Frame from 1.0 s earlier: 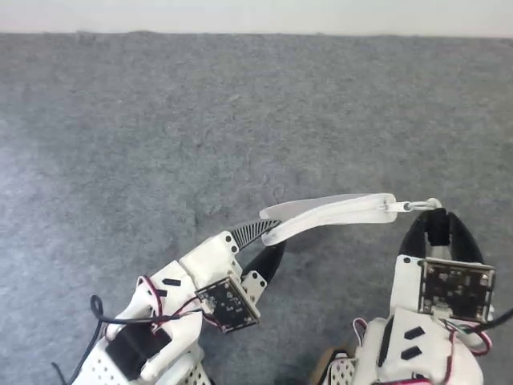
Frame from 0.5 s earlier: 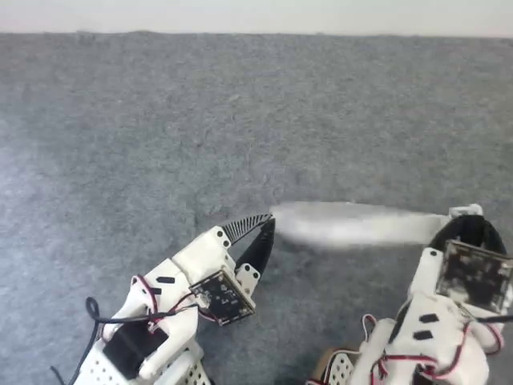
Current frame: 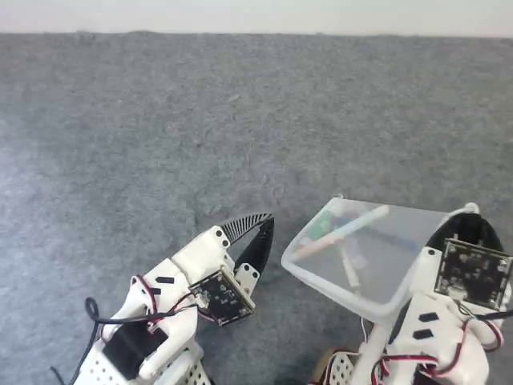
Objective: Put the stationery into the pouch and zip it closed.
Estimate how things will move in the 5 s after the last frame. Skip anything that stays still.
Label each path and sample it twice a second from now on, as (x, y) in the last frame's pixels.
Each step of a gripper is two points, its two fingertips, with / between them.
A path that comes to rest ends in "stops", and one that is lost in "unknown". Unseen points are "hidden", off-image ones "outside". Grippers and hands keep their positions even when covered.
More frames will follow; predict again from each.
translucent zipper pouch: (366, 254) (363, 253) (372, 258) (389, 279) (395, 287) stops
left gripper: (271, 213)/(274, 217) (271, 213)/(274, 217) (239, 187)/(243, 189) (194, 165)/(198, 166) (175, 155)/(179, 156) (178, 155)/(182, 156) (185, 163)/(189, 164) (192, 176)/(196, 177) (196, 185)/(205, 188) (199, 205)/(207, 207) (200, 221)/(207, 223)
right gripper: (463, 213)/(470, 213) (450, 212)/(458, 212) (384, 205)/(426, 193) (338, 202)/(373, 185) (318, 203)/(335, 194) (316, 209)/(322, 206) (313, 217)/(317, 214) (309, 222)/(314, 220) (309, 223)/(314, 221) (316, 245)/(321, 242) (318, 254)/(324, 252)

